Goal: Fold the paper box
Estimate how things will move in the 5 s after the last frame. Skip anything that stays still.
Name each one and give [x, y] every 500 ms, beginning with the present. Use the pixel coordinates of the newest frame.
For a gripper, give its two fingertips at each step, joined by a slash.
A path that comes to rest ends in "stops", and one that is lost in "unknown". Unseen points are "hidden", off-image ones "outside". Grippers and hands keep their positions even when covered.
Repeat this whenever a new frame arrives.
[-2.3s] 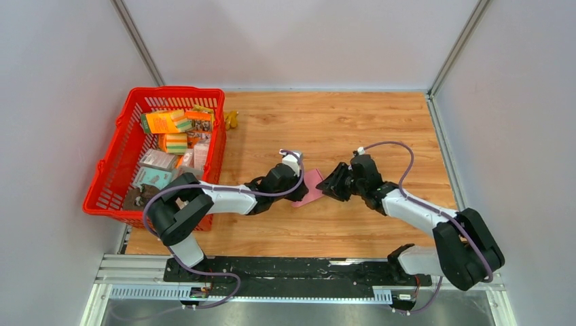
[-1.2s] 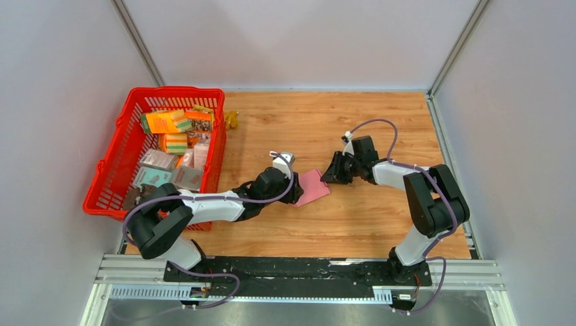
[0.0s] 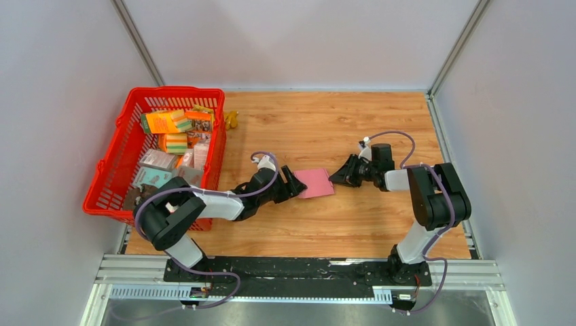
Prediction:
pink paper box: [314, 183] [314, 182] [310, 183] [296, 186] [284, 188] [289, 185] [295, 182] [309, 200] [313, 208] stops
robot's left gripper: [293, 191]/[306, 186] [302, 188]/[309, 183] [300, 186]/[304, 184] [285, 188]/[289, 185] [272, 195]/[276, 193] [278, 191]/[282, 187] [267, 190]/[277, 183] [258, 172]/[263, 173] [283, 183]/[288, 185] [291, 184]/[296, 187] [290, 184]/[295, 188]
robot's right gripper: [330, 177]/[332, 179] [330, 177]/[332, 179] [327, 177]/[337, 181] [293, 207]/[315, 191] [288, 205]/[307, 187] [291, 197]/[302, 187] [297, 192]/[304, 187] [310, 200]/[316, 196] [311, 212]/[316, 208] stops

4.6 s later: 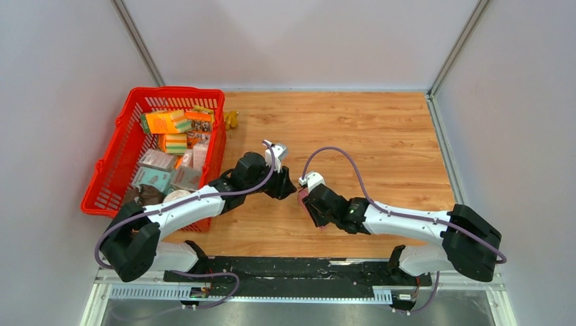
robot's left gripper: [289, 185]/[296, 189] [290, 184]/[296, 187] [297, 185]/[303, 189] [300, 184]/[305, 189] [303, 186]/[304, 188] [302, 185]/[302, 185] [302, 185]/[302, 185] [301, 185]/[301, 185] [299, 185]/[301, 186] [295, 189]/[297, 191] [289, 193]/[292, 196]

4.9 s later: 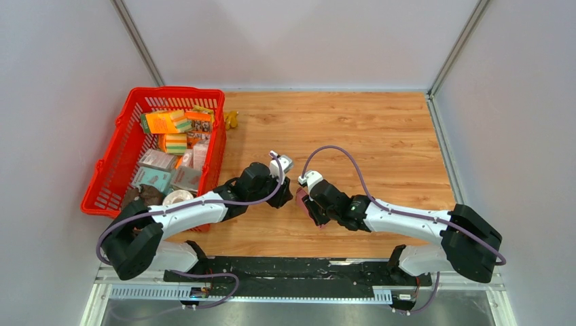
robot's left gripper: [288, 193]/[292, 196] [295, 189]/[298, 191] [299, 190]/[300, 191] stops
robot's right gripper: [311, 215]/[316, 211] [311, 215]/[316, 211] [311, 215]/[316, 211] [311, 215]/[315, 211] [310, 216]/[321, 207] [323, 213]/[344, 209] [334, 214]/[344, 215] [331, 219]/[336, 219] [329, 216]/[334, 216] stops

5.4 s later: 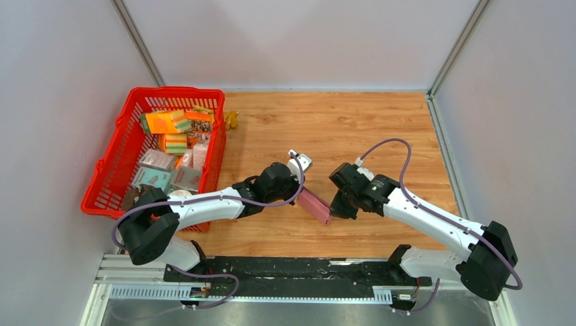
robot's left gripper: [303, 189]/[303, 189] [302, 188]/[302, 188] [300, 189]/[300, 189] [302, 191]/[302, 191] [302, 191]/[302, 191] [302, 192]/[302, 192] [302, 192]/[302, 192] [301, 192]/[303, 193] [287, 202]/[293, 206] [281, 185]/[288, 186] [295, 188]/[301, 188]
robot's right gripper: [332, 212]/[332, 212] [331, 211]/[331, 211] [319, 216]/[330, 216] [315, 215]/[332, 207] [308, 212]/[322, 202] [310, 213]/[323, 204] [316, 211]/[326, 203] [318, 208]/[324, 204] stops

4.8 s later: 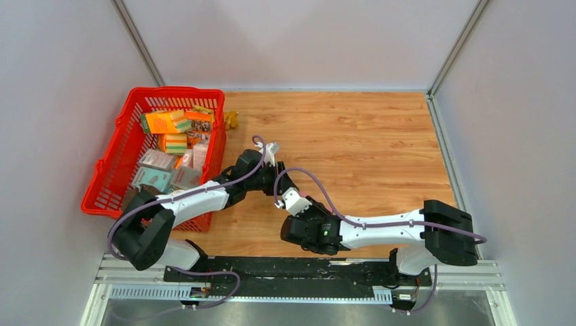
robot's right gripper: [315, 209]/[320, 205] [316, 209]/[320, 204] [316, 208]/[321, 204] [316, 208]/[321, 204] [316, 209]/[321, 204] [315, 211]/[335, 199] [327, 214]/[340, 220] [325, 214]/[334, 220] [326, 217]/[328, 219] stops

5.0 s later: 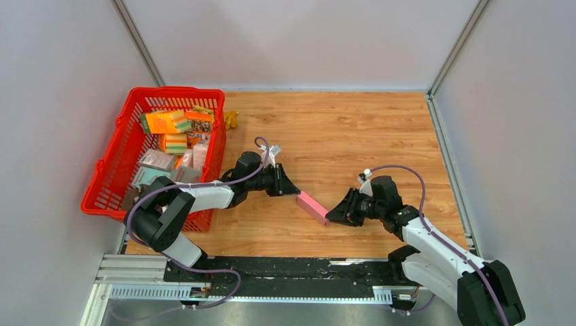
pink paper box: [313, 208] [309, 214] [305, 221] [303, 227] [311, 217] [332, 181] [356, 159] [361, 157] [361, 158] [355, 147] [347, 136]
robot's left gripper: [299, 192]/[299, 192] [296, 190]/[297, 190] [257, 182]/[266, 184] [231, 202]/[239, 206] [230, 211]/[238, 214] [238, 213]/[246, 217] [238, 209]/[249, 217] stops
robot's right gripper: [327, 216]/[329, 218] [324, 220]/[326, 222] [313, 227]/[328, 227] [293, 235]/[309, 219] [308, 227]/[323, 213] [323, 183]/[340, 176] [349, 151]/[365, 145] [349, 147]/[371, 142] [352, 158]/[373, 170] [348, 144]/[365, 158] [338, 121]/[348, 138]

